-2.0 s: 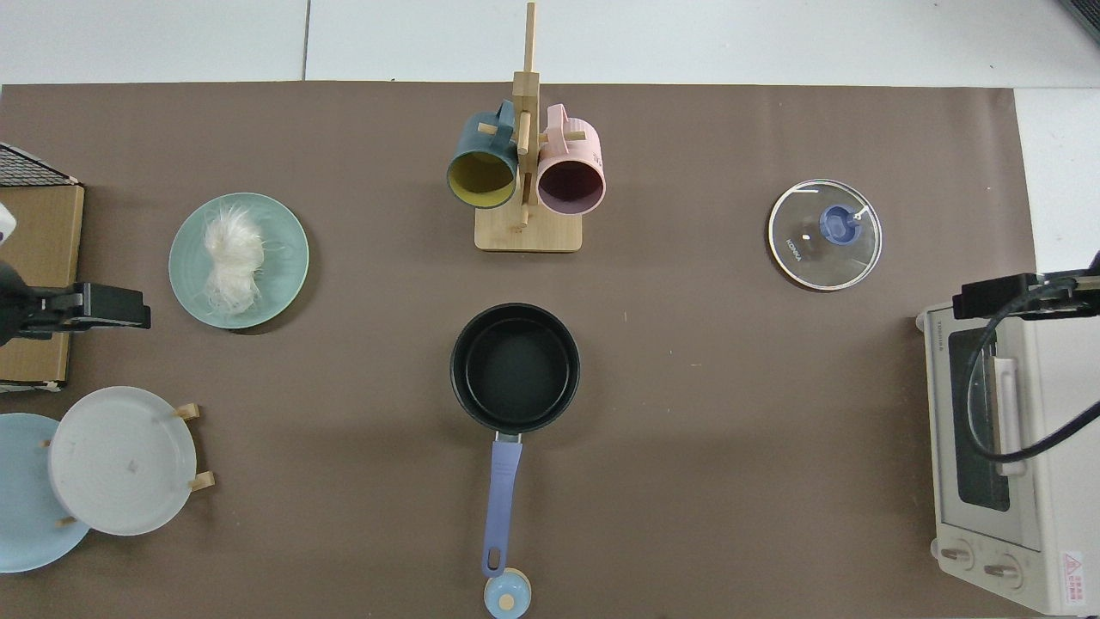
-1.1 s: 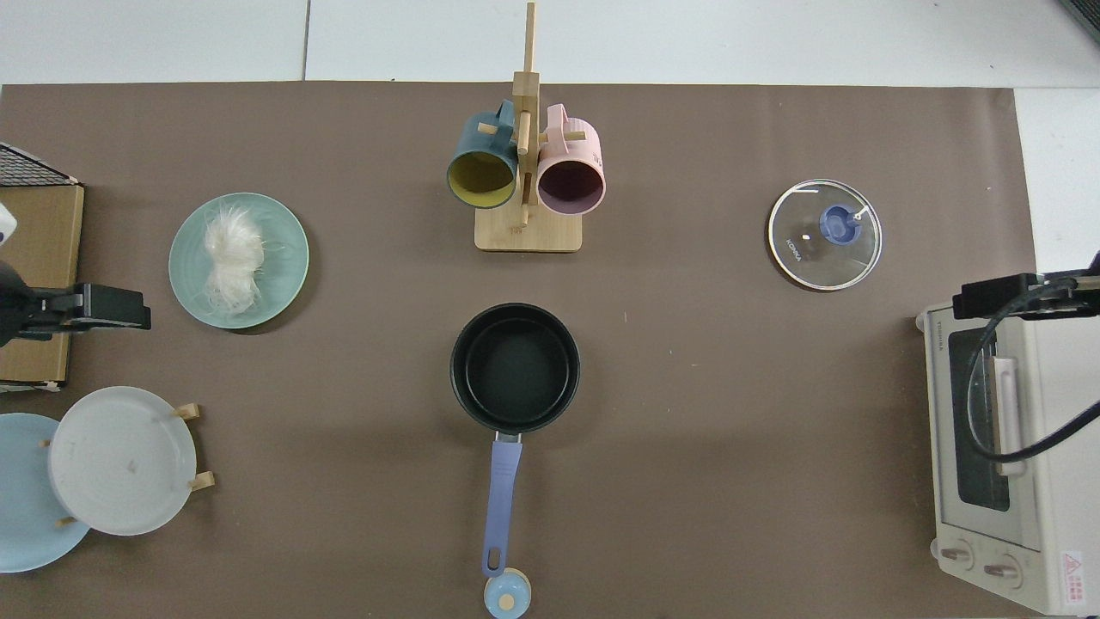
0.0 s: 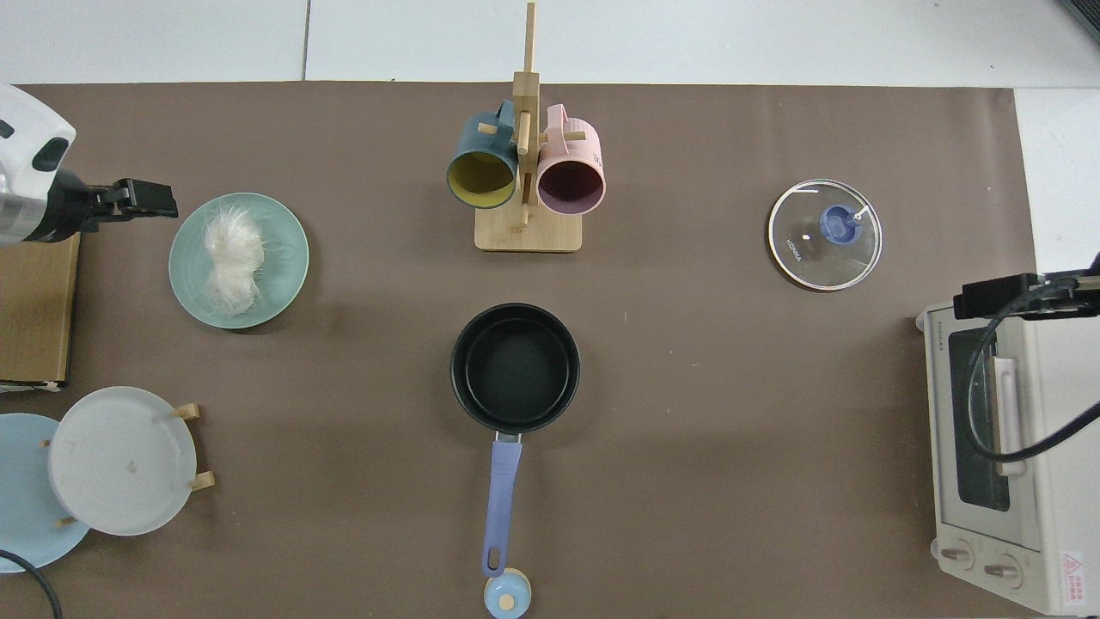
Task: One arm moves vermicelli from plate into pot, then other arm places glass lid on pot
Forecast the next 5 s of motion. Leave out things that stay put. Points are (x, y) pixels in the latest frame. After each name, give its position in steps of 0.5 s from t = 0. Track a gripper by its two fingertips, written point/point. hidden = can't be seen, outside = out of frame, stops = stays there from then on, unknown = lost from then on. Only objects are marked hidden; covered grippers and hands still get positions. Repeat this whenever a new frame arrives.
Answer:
white vermicelli bundle: (234, 260) (234, 260) (234, 260) (235, 265) (234, 268) (234, 263) (245, 256) (353, 298) (477, 368) (531, 412) (529, 407)
glass lid with blue knob: (823, 234) (823, 234) (823, 234) (823, 234) (823, 234) (823, 234) (823, 234) (822, 232) (825, 221) (851, 209) (878, 248)
robot's left gripper: (170, 210)/(94, 223) (233, 215)/(168, 233) (249, 212)/(187, 229) (278, 230)/(218, 242) (266, 242)/(205, 249) (254, 236)/(221, 241) (247, 211)/(215, 218) (373, 252)/(339, 260) (509, 319)/(477, 324) (546, 372)/(516, 376) (542, 368)/(514, 371)
robot's right gripper: (1061, 308)/(966, 309) (1064, 309)/(968, 309) (1067, 288)/(973, 287) (996, 223)/(912, 224) (932, 194)/(859, 200) (897, 219)/(833, 226) (872, 227)/(813, 231) (854, 231)/(802, 234) (840, 227)/(814, 230) (870, 205)/(841, 209) (903, 243)/(870, 249)

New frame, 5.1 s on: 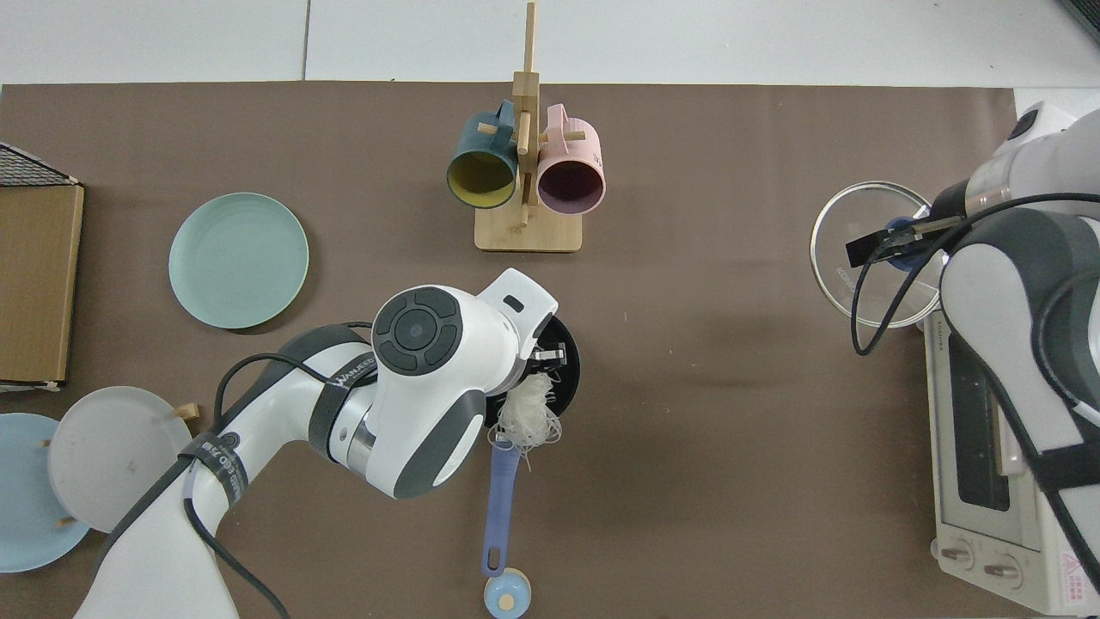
white vermicelli bundle: (528, 406) (519, 394) (524, 386) (526, 376) (524, 368) (524, 368) hidden hidden hidden hidden hidden
glass lid with blue knob: (882, 254) (846, 294) (804, 298) (774, 303) (727, 313) (623, 332) (546, 344) (511, 347) (508, 351) (505, 358) (507, 365)
robot's left gripper: (543, 366)/(515, 369) (536, 355)/(508, 359) (540, 354)/(505, 358) (550, 348)/(486, 356) (473, 294)/(401, 310) (284, 272)/(197, 290) (177, 282)/(88, 295) (182, 286)/(92, 298) stops
robot's right gripper: (903, 250)/(870, 257) (868, 291)/(836, 296) (819, 296)/(786, 299) (806, 298)/(773, 300) (756, 308)/(724, 308) (631, 342)/(601, 336) (566, 351)/(538, 339) (522, 345)/(495, 331) (530, 351)/(502, 337) (525, 362)/(498, 348) (527, 368)/(500, 354)

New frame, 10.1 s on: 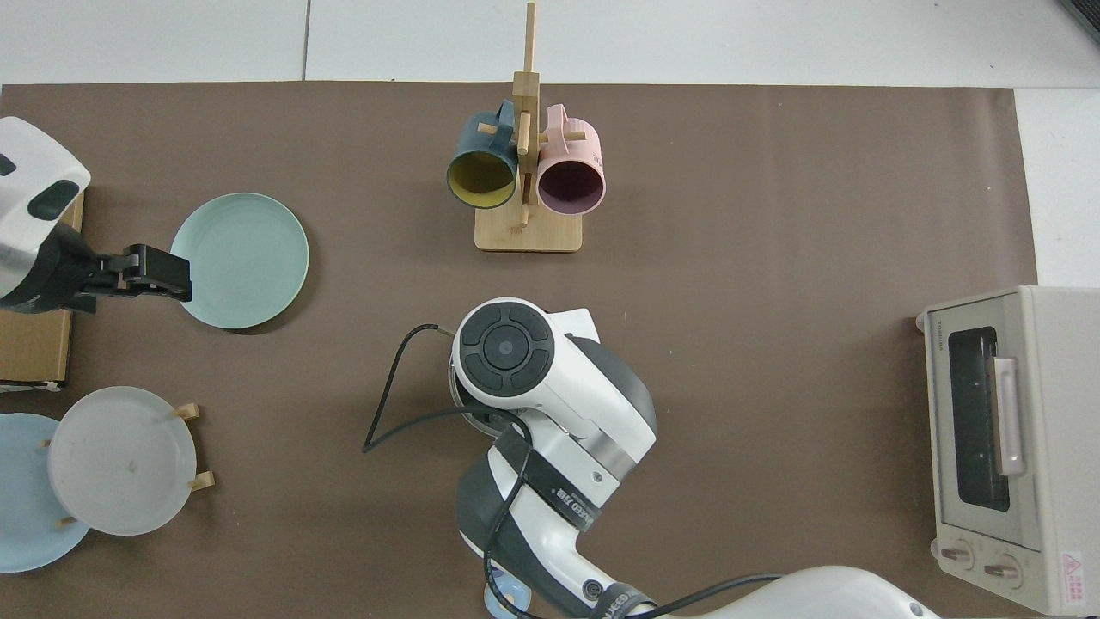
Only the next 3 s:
robot's right gripper: (531, 378)/(505, 363) (530, 374)/(504, 359) (540, 379)/(494, 352) (563, 366)/(496, 331) (732, 320)/(646, 289) (980, 260)/(885, 251) outside/(1016, 277)

